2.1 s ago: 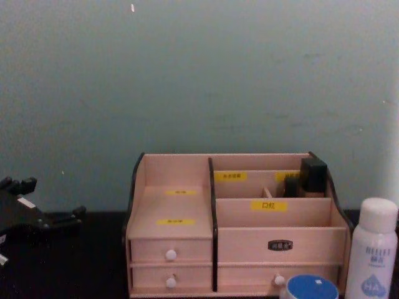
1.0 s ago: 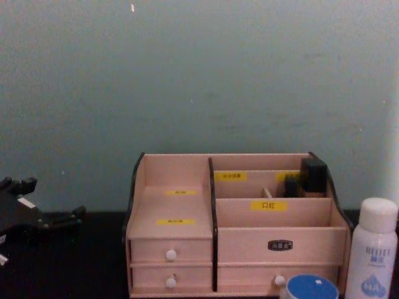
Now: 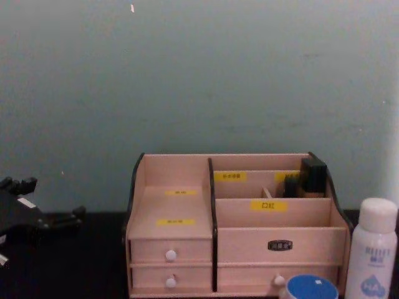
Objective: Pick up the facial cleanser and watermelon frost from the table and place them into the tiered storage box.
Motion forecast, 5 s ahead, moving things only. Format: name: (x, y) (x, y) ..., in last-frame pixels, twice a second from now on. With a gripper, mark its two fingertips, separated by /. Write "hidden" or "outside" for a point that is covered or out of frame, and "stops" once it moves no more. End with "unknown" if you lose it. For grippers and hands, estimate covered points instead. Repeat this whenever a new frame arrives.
white spray bottle: (372, 263) (372, 263) (372, 263) (372, 263) (372, 263) (372, 263) (370, 263) (383, 231) (363, 165) (313, 128) (278, 125)
robot's right gripper: outside outside (370, 264)/outside (353, 256)/(395, 236) (347, 257)/(390, 235) (350, 255)/(387, 236) (355, 251)/(381, 238) (373, 225)/(398, 214) (357, 146)/(380, 139) (301, 112)/(324, 107) (265, 112)/(288, 107)

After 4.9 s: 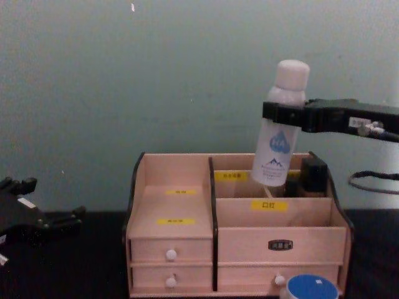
white spray bottle: (281, 123) (266, 133) (259, 139) (255, 142) (253, 144) (252, 145) (251, 150) (251, 166) (248, 177) (246, 180) (247, 181)
robot's right gripper: (270, 109)/(293, 105) (254, 121)/(276, 116) (247, 126)/(270, 120) (242, 132)/(265, 126) (244, 128)/(267, 122) (243, 126)/(266, 120) (237, 137)/(259, 132) (237, 156)/(259, 150) (238, 162)/(259, 156) (232, 164)/(266, 153) (234, 160)/(271, 149)

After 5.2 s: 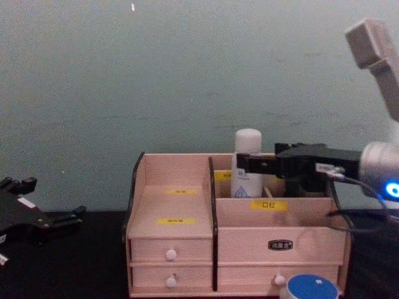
clear jar with blue lid: (310, 298) (310, 298) (310, 298) (310, 298) (310, 298) (310, 298) (310, 298) (310, 298) (310, 298) (310, 289) (299, 252)
robot's right gripper: (240, 160)/(277, 149) (273, 203)/(306, 183) (305, 270)/(335, 239) outside/(342, 268) outside/(341, 278) outside/(332, 276) outside/(324, 277) outside/(324, 278) outside/(320, 281) outside/(322, 276) (294, 242)/(314, 221)

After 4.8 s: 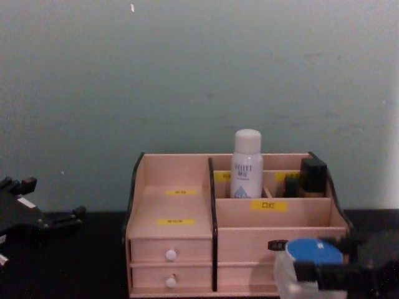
clear jar with blue lid: (311, 275) (280, 218) (238, 193) (196, 168) (178, 181) (176, 192) (176, 196) stops
robot's right gripper: (300, 273)/(321, 249) (267, 207)/(289, 190) (224, 171)/(248, 158) (182, 157)/(207, 145) (163, 170)/(189, 159) (163, 185)/(188, 173) (162, 186)/(190, 173) (159, 188)/(194, 172) (157, 156)/(193, 143) (192, 89)/(229, 82) (299, 93)/(340, 86)

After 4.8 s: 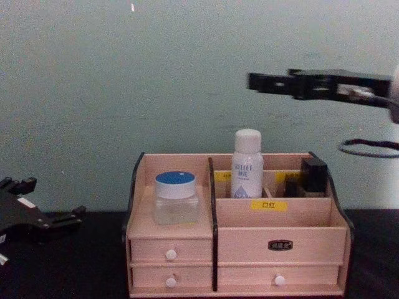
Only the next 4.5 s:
robot's right gripper: (256, 82)/(295, 76) (342, 129)/(387, 122) (363, 170)/outside (364, 203)/outside (365, 212)/outside stops

